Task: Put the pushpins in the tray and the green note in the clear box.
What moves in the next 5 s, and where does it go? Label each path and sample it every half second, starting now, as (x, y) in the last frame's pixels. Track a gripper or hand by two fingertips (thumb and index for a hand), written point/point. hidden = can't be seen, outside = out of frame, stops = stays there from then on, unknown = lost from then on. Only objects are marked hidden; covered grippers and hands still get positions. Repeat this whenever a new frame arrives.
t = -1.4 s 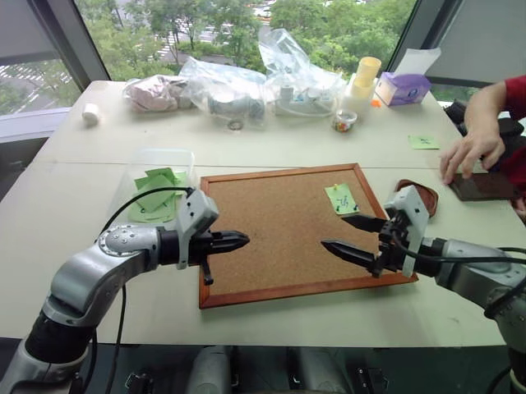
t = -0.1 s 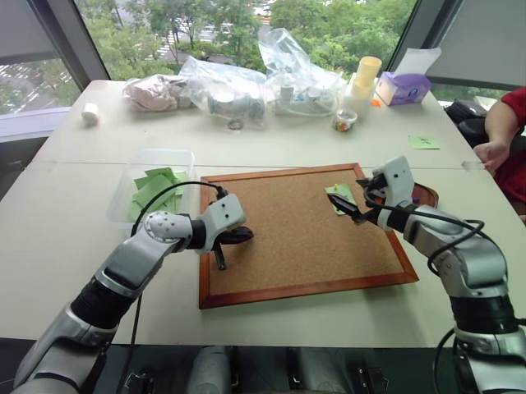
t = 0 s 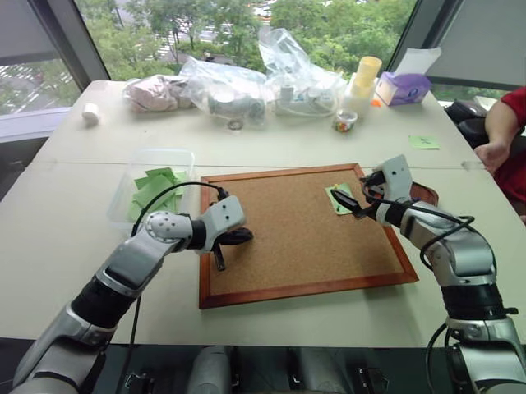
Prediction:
yellow pushpin: (335, 186) (338, 178) (341, 170) (344, 162) hidden hidden (410, 192) hidden hidden hidden (407, 193)
right gripper: (330, 190)/(359, 178) (334, 180)/(354, 172) (338, 170)/(349, 165) (342, 160)/(346, 159) (416, 170)/(419, 168) (400, 190)/(404, 188) (400, 189)/(414, 185) (348, 200)/(373, 193) (344, 205)/(356, 202) (350, 205)/(354, 204) (369, 193)/(372, 191)

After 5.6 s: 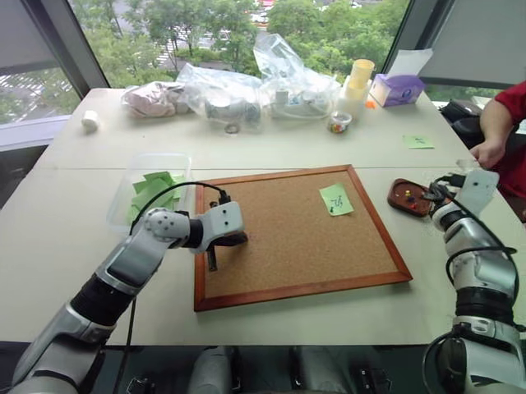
green pushpin: (332, 209) (332, 209) (332, 209) (332, 209) (332, 209) (332, 209) (332, 209) (331, 208) (338, 184) hidden hidden
green paper note: (336, 199) (336, 199) (336, 199) (336, 199) (336, 199) (336, 200) (336, 200) (337, 200) (347, 179) (345, 169) (335, 162)
left gripper: (247, 240)/(247, 237) (247, 240)/(246, 237) (247, 240)/(247, 237) (248, 240)/(247, 237) (248, 240)/(246, 237) (248, 240)/(246, 237) (249, 240)/(247, 237) (248, 240)/(247, 237) (246, 241)/(245, 239) (264, 224)/(261, 222) (295, 190)/(290, 187)
right gripper: (428, 189)/(431, 187) (422, 195)/(426, 193) (399, 191)/(404, 188) (405, 181)/(410, 178) (381, 175)/(408, 170) (334, 197)/(361, 186) (319, 209)/(339, 201) (325, 208)/(332, 206) (334, 183)/(338, 181) (331, 174)/(334, 173) (321, 171)/(324, 169)
hand on the left: (485, 168)/(477, 162) (483, 169)/(476, 162) (484, 170)/(477, 163) (483, 167)/(471, 155) (480, 164)/(467, 150) (480, 164)/(466, 148) (481, 165)/(467, 149) (480, 164)/(466, 149) (479, 164)/(465, 148) (481, 164)/(467, 148) (484, 164)/(470, 148)

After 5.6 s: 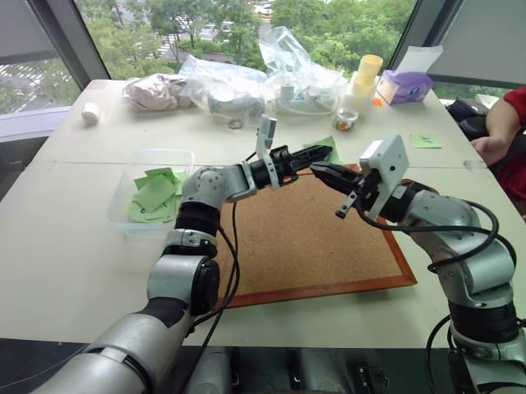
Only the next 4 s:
green paper note: (323, 154) (316, 162) (309, 180) (303, 196) (301, 202) (301, 200) (276, 185) (180, 146) (159, 189)
left gripper: (333, 149)/(325, 146) (327, 158)/(325, 155) (319, 172)/(318, 171) (316, 194)/(316, 192) (315, 198)/(314, 196) (315, 196)/(314, 194) (288, 181)/(287, 180) (182, 139)/(177, 138) (151, 154)/(136, 154)
right gripper: (310, 167)/(312, 164) (314, 160)/(317, 157) (353, 149)/(356, 147) (410, 190)/(413, 188) (403, 193)/(406, 190) (395, 190)/(407, 181) (376, 190)/(400, 169) (315, 189)/(335, 160) (292, 227)/(302, 194)

